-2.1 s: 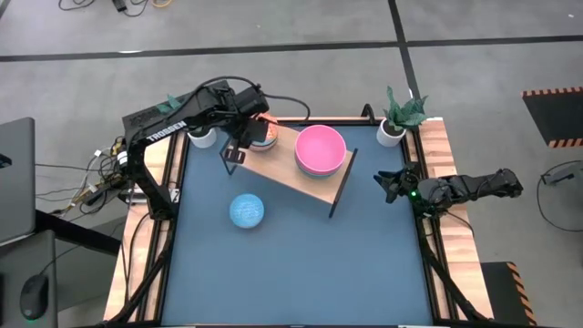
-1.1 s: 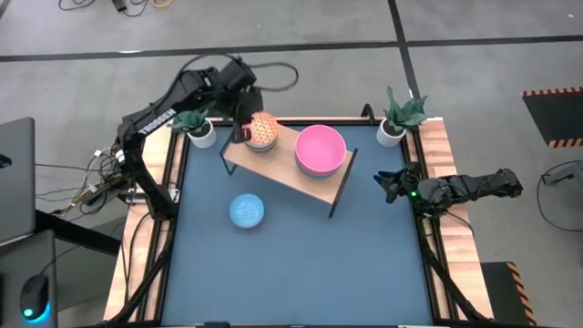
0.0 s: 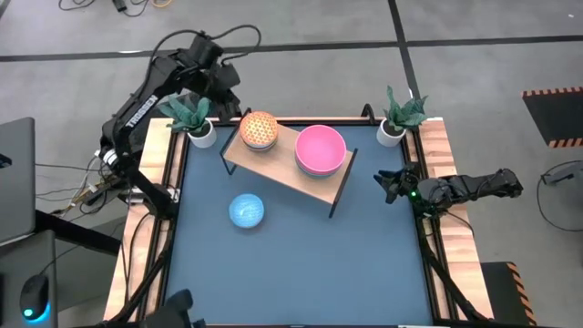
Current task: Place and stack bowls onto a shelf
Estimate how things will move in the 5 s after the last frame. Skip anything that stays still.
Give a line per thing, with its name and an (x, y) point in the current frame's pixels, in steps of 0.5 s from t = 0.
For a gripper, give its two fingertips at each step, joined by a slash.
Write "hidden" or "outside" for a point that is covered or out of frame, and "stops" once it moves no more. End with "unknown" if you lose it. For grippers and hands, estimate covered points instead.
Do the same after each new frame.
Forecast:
robot's left gripper: (238, 100)/(238, 100) (243, 117)/(243, 117) (244, 123)/(244, 123) (242, 120)/(242, 120) (242, 124)/(242, 124) (240, 128)/(240, 128) (243, 124)/(243, 124) (243, 127)/(243, 127) (251, 114)/(251, 114) (255, 117)/(255, 117) (252, 107)/(252, 107)

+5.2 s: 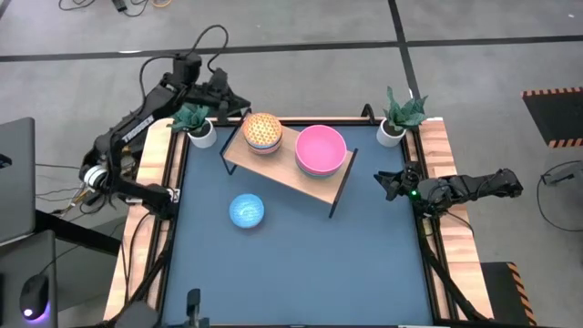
blue and orange bowl: (247, 210) (247, 210) (247, 210) (247, 210) (247, 210) (248, 211) (248, 199) (250, 153) (258, 116) (259, 119) (261, 122)
robot's left gripper: (250, 103)/(250, 103) (245, 142)/(245, 142) (253, 203)/(251, 210) (244, 218)/(242, 228) (244, 221)/(242, 231) (246, 228)/(246, 228) (246, 225)/(246, 225) (250, 170)/(250, 170) (262, 134)/(262, 134) (259, 137)/(259, 137) (260, 141)/(260, 141)

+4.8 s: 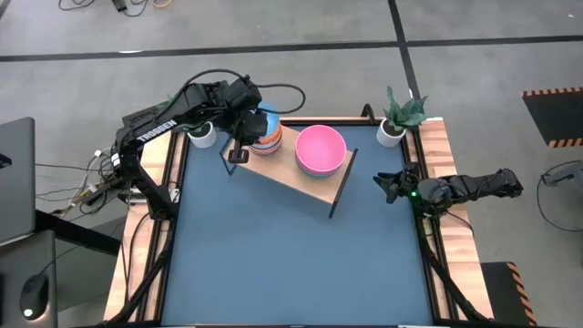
robot's left gripper: (260, 141)/(260, 141) (260, 142)/(260, 142) (259, 138)/(259, 140) (258, 136)/(258, 138) (260, 136)/(259, 141) (260, 135)/(259, 141) (261, 136)/(260, 142) (266, 132)/(266, 139) (286, 158)/(286, 158) stops

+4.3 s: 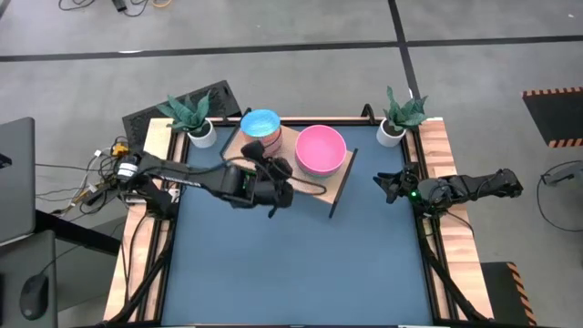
robot's left gripper: (282, 157)/(282, 157) (282, 157)/(282, 157) (287, 155)/(287, 155) (286, 149)/(286, 149) (284, 147)/(284, 147) (286, 150)/(286, 150) (279, 153)/(279, 153) (280, 155)/(280, 155) (281, 151)/(281, 151) (282, 151)/(282, 151) (288, 172)/(288, 172)
robot's right gripper: (374, 177)/(378, 174) (373, 177)/(378, 174) (373, 177)/(378, 174) (373, 177)/(378, 174) (373, 177)/(378, 174) (373, 178)/(377, 175) (373, 178)/(377, 175) (373, 179)/(377, 175) (373, 179)/(377, 175) (373, 179)/(377, 175) (369, 189)/(369, 185)

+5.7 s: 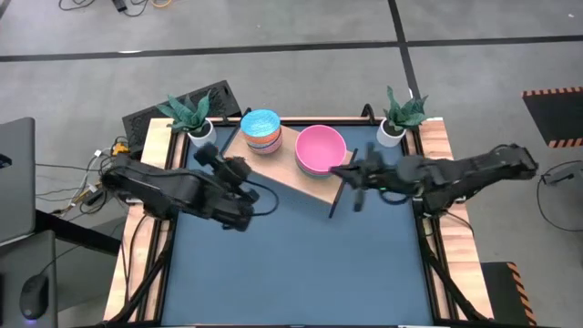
robot's left gripper: (246, 159)/(246, 159) (222, 152)/(222, 152) (219, 159)/(219, 159) (213, 160)/(213, 160) (212, 161)/(212, 161) (212, 161)/(212, 161) (208, 157)/(208, 157) stops
robot's right gripper: (330, 169)/(330, 169) (272, 168)/(272, 168) (262, 170)/(262, 170) (265, 171)/(265, 171) (268, 155)/(268, 155) (267, 147)/(267, 147) stops

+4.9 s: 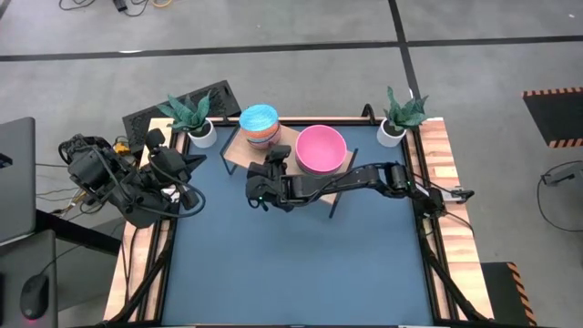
robot's left gripper: (208, 157)/(208, 157) (208, 156)/(208, 156) (190, 136)/(190, 136) (194, 156)/(194, 156) (202, 172)/(202, 172) (215, 198)/(215, 198) (217, 217)/(217, 217) (214, 234)/(214, 234) (201, 257)/(201, 257) (206, 253)/(206, 253) (206, 253)/(206, 253)
robot's right gripper: (270, 144)/(270, 144) (266, 147)/(266, 147) (304, 127)/(305, 127) (342, 144)/(343, 143) (369, 157)/(369, 157) (369, 168)/(369, 168) stops

